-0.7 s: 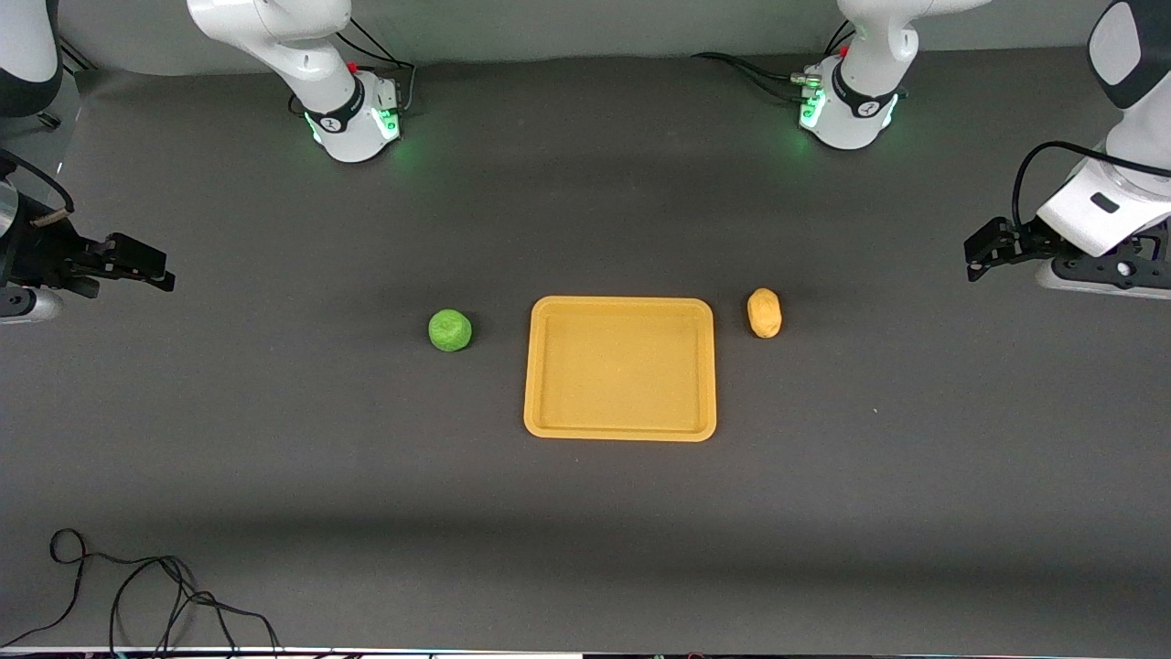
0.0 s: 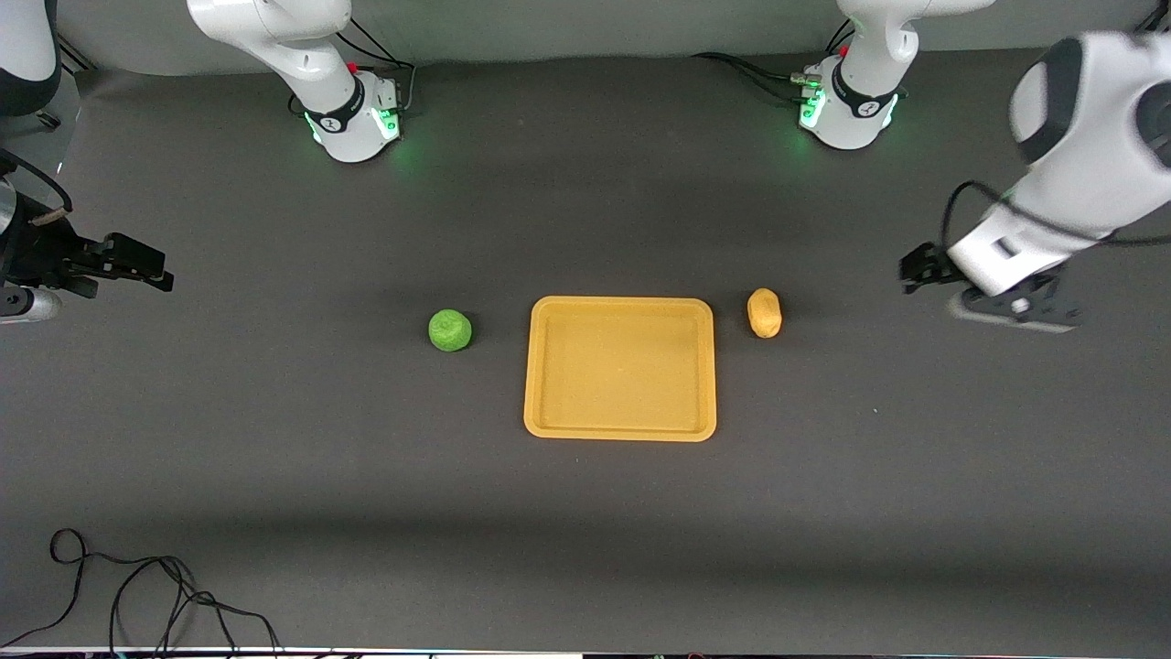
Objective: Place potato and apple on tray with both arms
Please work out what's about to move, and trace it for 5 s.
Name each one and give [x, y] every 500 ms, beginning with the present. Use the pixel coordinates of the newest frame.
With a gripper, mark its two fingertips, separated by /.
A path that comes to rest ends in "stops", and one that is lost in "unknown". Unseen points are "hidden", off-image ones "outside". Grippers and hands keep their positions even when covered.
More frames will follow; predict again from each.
green apple: [450, 329] [450, 329] [450, 329] [450, 329] [450, 329] [450, 329] [450, 329] [450, 329] [448, 331] [423, 324] [443, 306]
yellow potato: [763, 313] [763, 313] [758, 318] [747, 327] [736, 337] [707, 347] [681, 358] [663, 362] stops
robot's left gripper: [910, 288]/[976, 297] [773, 326]/[823, 334] [747, 326]/[794, 332] [751, 315]/[779, 318] [738, 341]/[768, 341] [679, 357]/[708, 357] [673, 356]/[711, 356] [671, 358]/[714, 358] [767, 358]/[824, 357] [931, 323]/[1001, 324] [977, 295]/[1050, 299]
robot's right gripper: [99, 291]/[168, 285] [99, 291]/[169, 285] [103, 291]/[172, 285] [228, 281]/[295, 276] [348, 260]/[413, 258] [368, 288]/[424, 287] [398, 312]/[447, 312] [418, 329]/[464, 328] [426, 333]/[464, 333] [410, 331]/[449, 330] [366, 308]/[416, 307]

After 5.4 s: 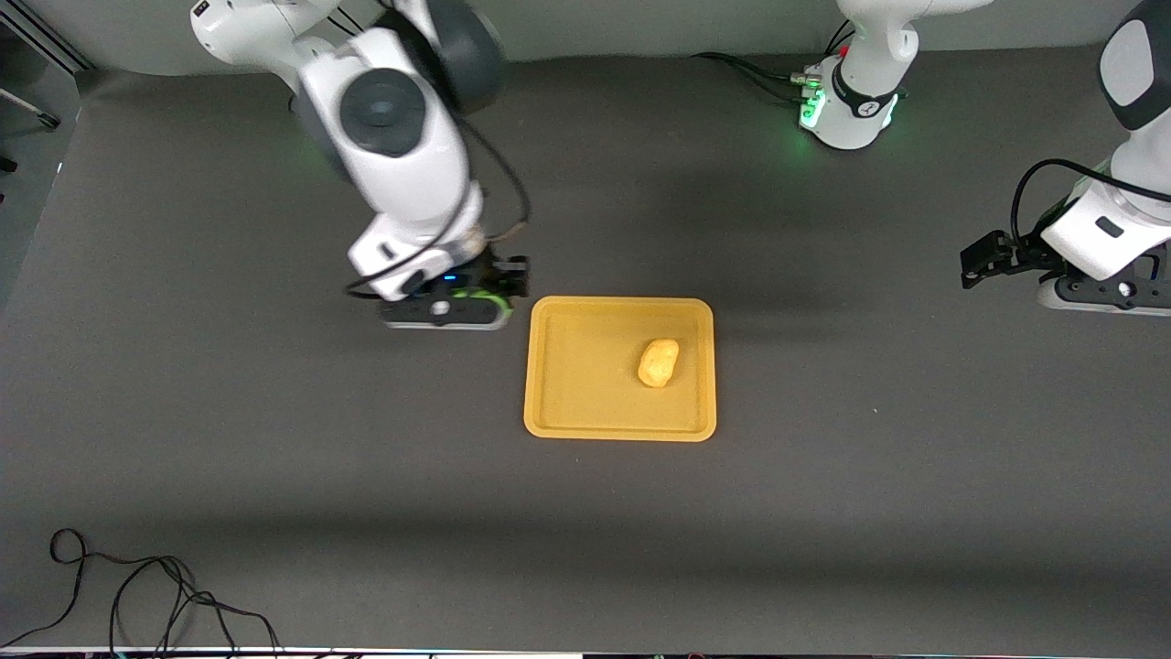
green apple: [481, 293] [601, 313] [605, 374] [589, 383] stops
robot's right gripper: [460, 301]/[510, 302] [573, 319]/[617, 324] [582, 376]/[621, 381] [576, 382]/[613, 386] [571, 384]/[607, 389] [559, 389]/[605, 397] [518, 336]/[578, 349] [395, 267]/[466, 276] [160, 263]/[231, 264] [92, 286]/[161, 284] [77, 281]/[149, 277]

